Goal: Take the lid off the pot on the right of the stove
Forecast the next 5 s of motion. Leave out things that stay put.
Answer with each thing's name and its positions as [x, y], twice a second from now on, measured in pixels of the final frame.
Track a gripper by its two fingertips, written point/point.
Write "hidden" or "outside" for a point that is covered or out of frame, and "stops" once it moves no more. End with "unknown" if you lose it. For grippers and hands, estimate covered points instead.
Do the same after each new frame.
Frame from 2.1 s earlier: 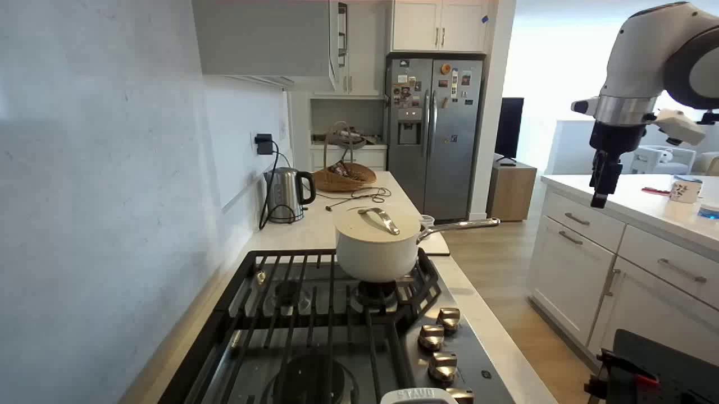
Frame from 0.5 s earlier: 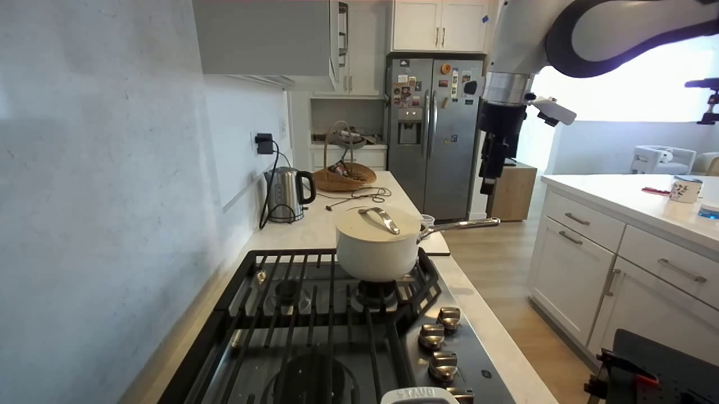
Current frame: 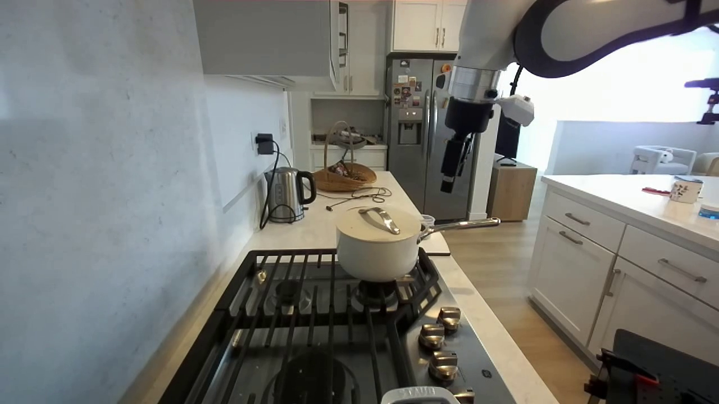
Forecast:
gripper: [454, 176]/[445, 191] [435, 179]/[415, 191] [413, 184]/[388, 192] [389, 193]/[363, 202] [381, 202]/[355, 212] [383, 208]/[357, 218] [386, 210]/[360, 220] [378, 215]/[367, 219] [376, 216]/[369, 219] [374, 211]/[366, 214] [375, 201]/[368, 205]

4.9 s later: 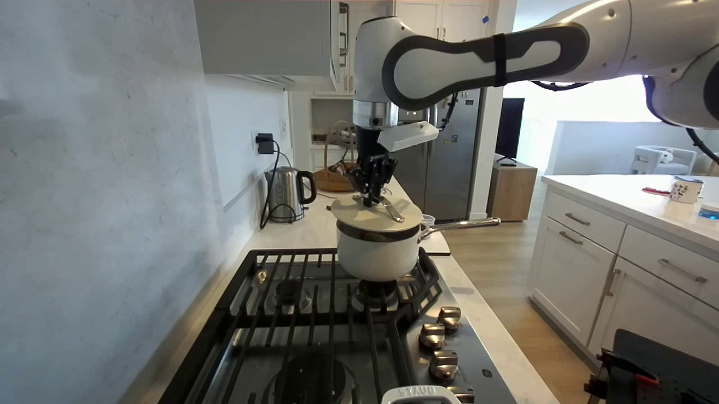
cream pot lid with metal handle: [376, 212] [377, 213] [368, 228] [364, 239] [372, 247] [372, 261] [366, 279] [364, 299] [365, 307] stops
gripper: [374, 203]/[367, 206] [373, 203]/[367, 207] [361, 218]/[357, 223] [354, 229]/[352, 235] [363, 235]/[363, 242] [362, 247]/[364, 255] [357, 264]/[360, 273] [356, 281]/[360, 291] [359, 290]/[364, 300] [362, 286]/[367, 297] [364, 293]/[370, 303]

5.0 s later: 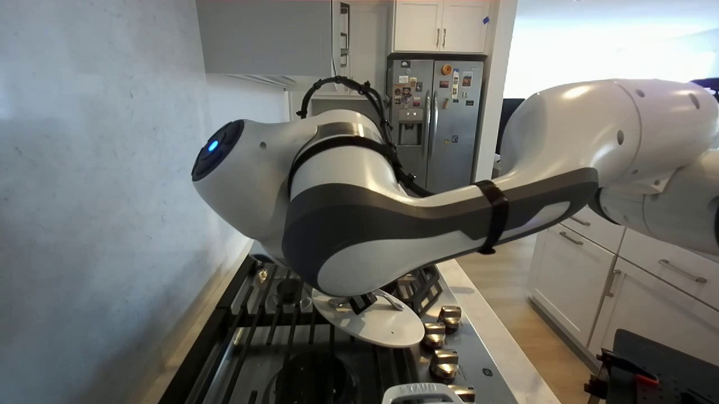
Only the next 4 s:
cream pot lid with metal handle: [367, 312] [372, 320] [374, 323] [374, 332] stops
gripper: [364, 293]/[370, 303] [365, 300]/[372, 310] [365, 304]/[372, 314] [364, 316]/[372, 325] [363, 319]/[371, 328] [357, 310]/[374, 330] [344, 277]/[369, 306] [318, 224]/[339, 246] [312, 205]/[331, 225]

